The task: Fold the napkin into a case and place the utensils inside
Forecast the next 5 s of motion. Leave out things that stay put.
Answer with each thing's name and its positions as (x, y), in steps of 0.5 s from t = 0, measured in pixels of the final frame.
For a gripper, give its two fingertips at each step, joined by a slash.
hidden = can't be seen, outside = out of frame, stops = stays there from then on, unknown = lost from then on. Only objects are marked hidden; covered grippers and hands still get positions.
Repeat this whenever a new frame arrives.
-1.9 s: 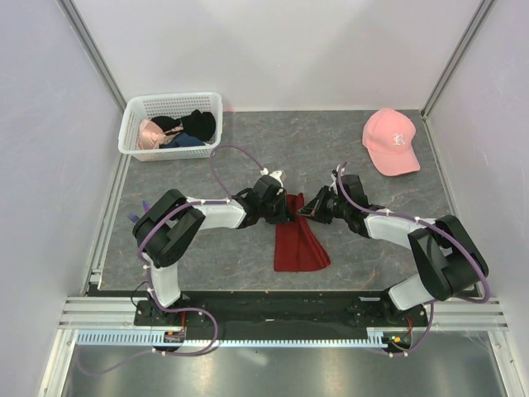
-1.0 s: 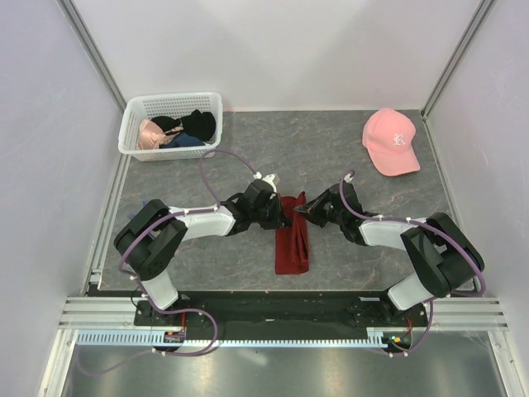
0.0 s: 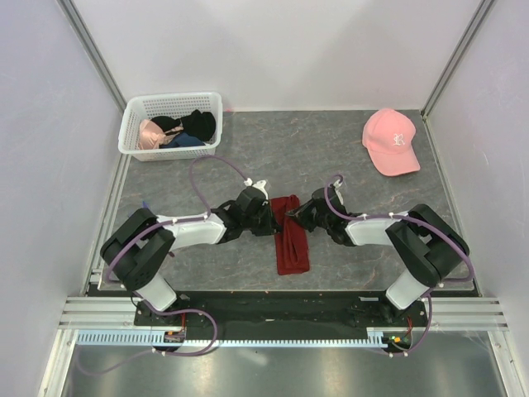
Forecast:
robot's left gripper: (281, 230)/(281, 230) (282, 232)/(282, 232) (279, 233)/(279, 233) (267, 228)/(283, 227) (274, 228)/(278, 228) (275, 229)/(276, 229) (270, 229)/(279, 228) (256, 204)/(263, 202) (254, 206)/(259, 205) stops
robot's right gripper: (288, 214)/(288, 214) (282, 213)/(282, 213) (281, 214)/(281, 214) (278, 212)/(278, 212) (276, 213)/(277, 214) (278, 211)/(287, 215) (284, 249)/(286, 249) (276, 224)/(282, 225) (268, 205)/(281, 205) (269, 205)/(278, 205) (275, 204)/(275, 204)

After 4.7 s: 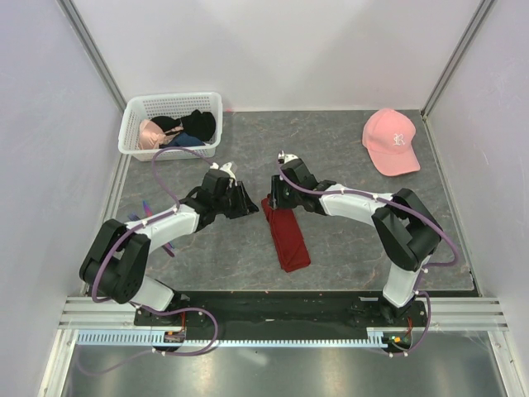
dark red napkin: (286, 234) (288, 235) (290, 237) (292, 238) (292, 240) stops
robot's left gripper: (253, 210)/(257, 209) (261, 207)/(265, 207) (271, 206)/(274, 206) (269, 210)/(275, 211) (272, 212)/(273, 212) (272, 211)/(272, 211) (273, 210)/(273, 210) (272, 210)/(272, 210) (272, 211)/(272, 211) (271, 211)/(271, 211) (267, 211)/(267, 211)
robot's right gripper: (269, 204)/(276, 203) (277, 205)/(277, 205) (283, 203)/(283, 203) (282, 205)/(282, 205) (283, 205)/(283, 205) (282, 211)/(282, 211) (275, 215)/(275, 215) (276, 212)/(279, 212) (275, 209)/(280, 210) (272, 216)/(272, 216) (271, 213)/(278, 214)

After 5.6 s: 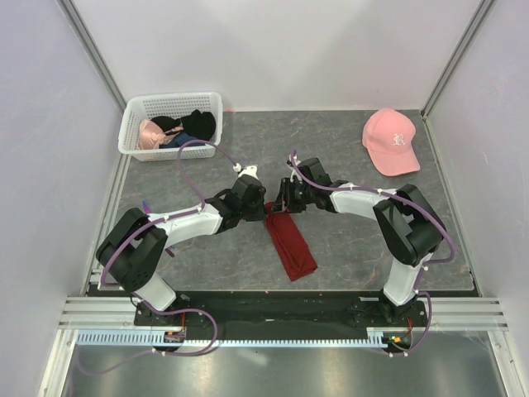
dark red napkin: (290, 242) (290, 243) (283, 246) (280, 246) (277, 246) stops
robot's left gripper: (267, 211)/(267, 211) (267, 212)/(267, 212) (265, 208)/(265, 208) (262, 209)/(262, 209) (258, 211)/(258, 211) stops
robot's right gripper: (272, 211)/(277, 211) (270, 211)/(270, 211) (268, 218)/(268, 218) (263, 213)/(264, 213) (257, 209)/(262, 212) (257, 205)/(264, 208) (258, 210)/(261, 212) (256, 214)/(264, 217) (263, 208)/(264, 209) (264, 214)/(264, 214) (258, 215)/(258, 215)

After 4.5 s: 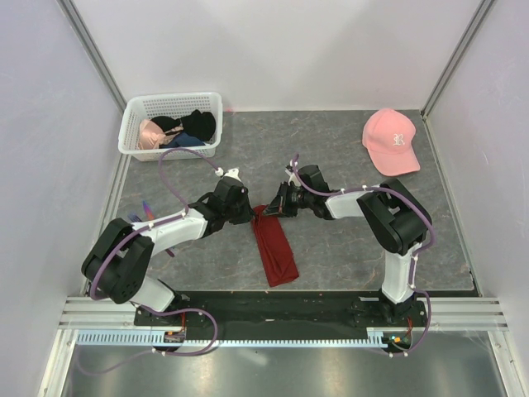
dark red napkin: (274, 246) (274, 247) (274, 246) (273, 247) (273, 248) (274, 249) (275, 251) (273, 252) (268, 254) stops
robot's left gripper: (255, 214)/(255, 214) (256, 213)/(256, 213) (255, 214)/(255, 214) (251, 219)/(251, 219) (253, 219)/(253, 219) (255, 218)/(255, 218) (260, 220)/(260, 220) (262, 221)/(262, 221) (265, 221)/(265, 221) (259, 217)/(266, 216) (258, 223)/(258, 223)
robot's right gripper: (264, 214)/(264, 214) (256, 217)/(256, 217) (261, 212)/(261, 212) (253, 220)/(253, 220) (259, 215)/(259, 216) (257, 228)/(257, 228) (260, 228)/(260, 228) (269, 225)/(269, 225) (264, 229)/(264, 229) (277, 226)/(277, 227) (277, 233)/(277, 233)

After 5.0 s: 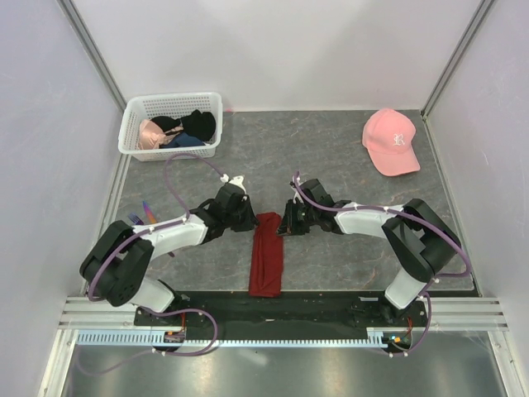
dark red napkin: (267, 255) (266, 256) (267, 255) (267, 255) (266, 253) (268, 248) (268, 247) (267, 248) (266, 247) (266, 246) (270, 245)
robot's left gripper: (258, 222)/(258, 222) (262, 223)/(262, 223) (260, 221)/(264, 221) (272, 240)/(272, 240) (269, 239)/(269, 239) (265, 233)/(265, 233) (241, 205)/(249, 204) (201, 212)/(210, 207) (198, 216)/(207, 211) (197, 218)/(206, 212) (200, 220)/(208, 215)
robot's right gripper: (277, 233)/(277, 233) (272, 231)/(272, 231) (274, 230)/(276, 230) (274, 252)/(277, 252) (260, 273)/(261, 273) (270, 265)/(273, 265) (266, 240)/(275, 237) (254, 247)/(267, 241) (251, 252)/(264, 245) (259, 246)/(259, 246) (255, 240)/(255, 240)

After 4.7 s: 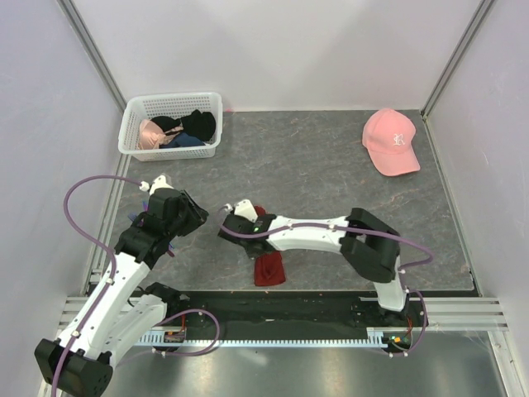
dark red napkin: (266, 246) (272, 244) (277, 241) (282, 239) (286, 237) (285, 238) (280, 240) (276, 237) (254, 228) (229, 220) (229, 220)
robot's left gripper: (197, 218)/(206, 212) (203, 221)/(211, 217) (227, 217)/(233, 214) (263, 215)/(268, 213) (272, 215)/(276, 213) (261, 221)/(266, 219) (254, 237)/(259, 235) (254, 233)/(262, 231) (245, 216)/(253, 214) (205, 214)/(216, 206) (147, 218)/(159, 205)
robot's right gripper: (259, 247)/(259, 247) (255, 248)/(255, 248) (269, 245)/(270, 245) (298, 219)/(310, 222) (304, 263)/(306, 263) (311, 225)/(317, 224) (295, 259)/(301, 258) (302, 259)/(305, 259) (279, 224)/(282, 223) (255, 225)/(263, 224) (253, 236)/(269, 232)

